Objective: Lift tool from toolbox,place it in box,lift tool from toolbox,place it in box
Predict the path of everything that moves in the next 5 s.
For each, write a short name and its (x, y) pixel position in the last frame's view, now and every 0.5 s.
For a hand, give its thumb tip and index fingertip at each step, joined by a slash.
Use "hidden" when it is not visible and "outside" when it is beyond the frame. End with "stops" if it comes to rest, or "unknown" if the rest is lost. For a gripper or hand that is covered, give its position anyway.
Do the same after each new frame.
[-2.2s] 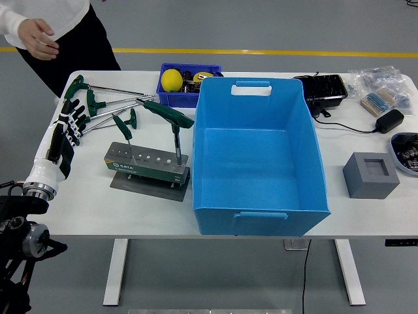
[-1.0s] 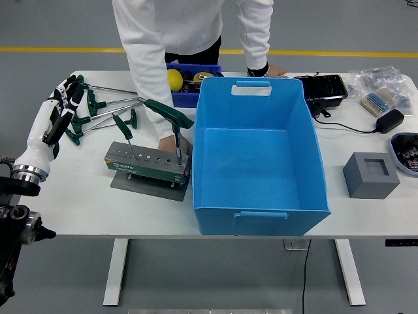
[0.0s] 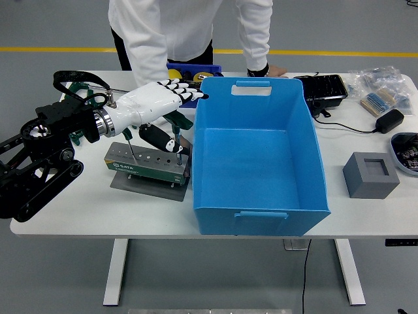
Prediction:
large green T-handle hex key: (171, 123) (171, 123) (171, 123) (171, 123) (171, 123) (171, 123) (173, 118) (176, 112) (185, 101) (230, 84) (262, 132)
light blue plastic bin: (257, 158) (257, 158) (257, 158) (257, 158) (257, 158) (257, 158) (257, 158) (257, 158) (257, 158) (269, 160) (269, 160)
left robot hand: (189, 152)/(208, 97) (188, 144)/(202, 100) (184, 147)/(189, 114) (183, 146)/(181, 111) (182, 142)/(176, 109) (186, 138)/(174, 108) (189, 126)/(174, 99) (190, 112)/(175, 88) (199, 100)/(184, 73) (243, 82)/(230, 50) (274, 132)/(270, 97)
human hand on the left: (190, 150)/(187, 174) (190, 150)/(187, 174) (190, 150)/(187, 174) (190, 150)/(187, 174) (190, 150)/(187, 174) (190, 150)/(187, 174) (190, 149)/(187, 173) (191, 148)/(188, 172) (191, 148)/(189, 171) (191, 152)/(190, 174) (178, 146)/(168, 152)
human hand on the right: (265, 78)/(285, 78) (265, 78)/(285, 78) (265, 78)/(285, 78) (265, 78)/(285, 78) (265, 78)/(285, 78) (265, 78)/(285, 78) (265, 78)/(285, 78) (265, 78)/(285, 78) (265, 78)/(285, 78) (265, 78)/(285, 78) (263, 71)/(273, 71)

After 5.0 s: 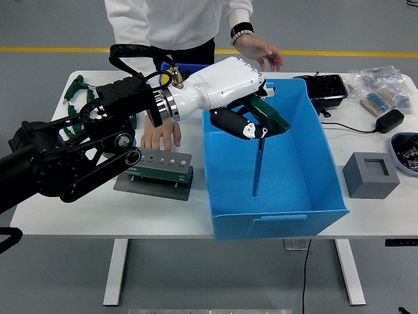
large green T-handle hex key: (262, 132) (261, 152) (246, 151) (245, 154) stops
small green T-handle hex key: hidden hidden hidden (125, 137) (126, 138) (127, 139) (126, 140) (126, 140) (127, 139) (129, 134) (132, 122)
left robot hand: (274, 132)/(270, 97) (278, 153)/(274, 128) (271, 154)/(294, 102) (202, 148)/(209, 113) (172, 154)/(168, 129) (156, 162)/(143, 143) (153, 162)/(135, 145) (152, 162)/(134, 144) (152, 161)/(134, 142) (150, 153)/(135, 134) (150, 135)/(137, 119)
human hand on the left: (178, 146)/(168, 152) (160, 145)/(157, 151) (160, 147)/(155, 153) (161, 147)/(154, 154) (162, 147)/(154, 154) (162, 147)/(155, 154) (162, 147)/(155, 154) (162, 147)/(155, 154) (161, 149)/(153, 155) (160, 150)/(150, 154) (158, 149)/(146, 151)
human hand on the right: (263, 71)/(273, 71) (250, 82)/(265, 86) (246, 79)/(259, 87) (248, 91)/(258, 93) (251, 87)/(264, 86) (253, 78)/(271, 77) stops

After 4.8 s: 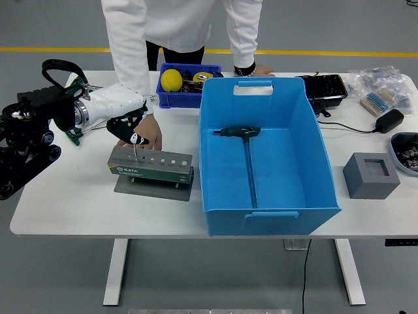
small green T-handle hex key: (132, 128) (133, 113) (153, 84) (213, 78) (262, 149) (286, 180) (273, 188) stops
left robot hand: (149, 142)/(137, 124) (152, 124)/(138, 110) (177, 97)/(158, 80) (239, 94)/(216, 76) (279, 163)/(270, 138) (261, 167)/(277, 124) (220, 104)/(214, 48) (64, 79)/(62, 61) (5, 69)/(16, 64) (24, 72)/(41, 70) (57, 82)/(80, 88)
human hand on the left: (160, 150)/(149, 152) (156, 147)/(141, 150) (93, 58)/(74, 65) outside outside outside outside outside outside outside outside
human hand on the right: (253, 78)/(271, 77) (253, 78)/(271, 77) (251, 71)/(260, 73) outside outside outside outside outside outside outside outside

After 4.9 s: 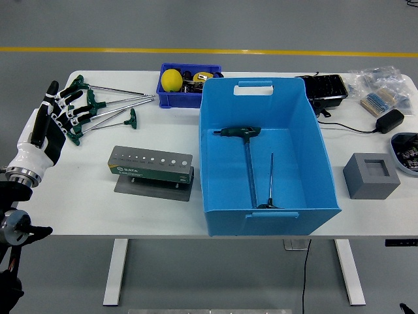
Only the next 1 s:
left robot hand: (56, 81)/(78, 86) (62, 86)/(85, 93) (65, 88)/(88, 96)

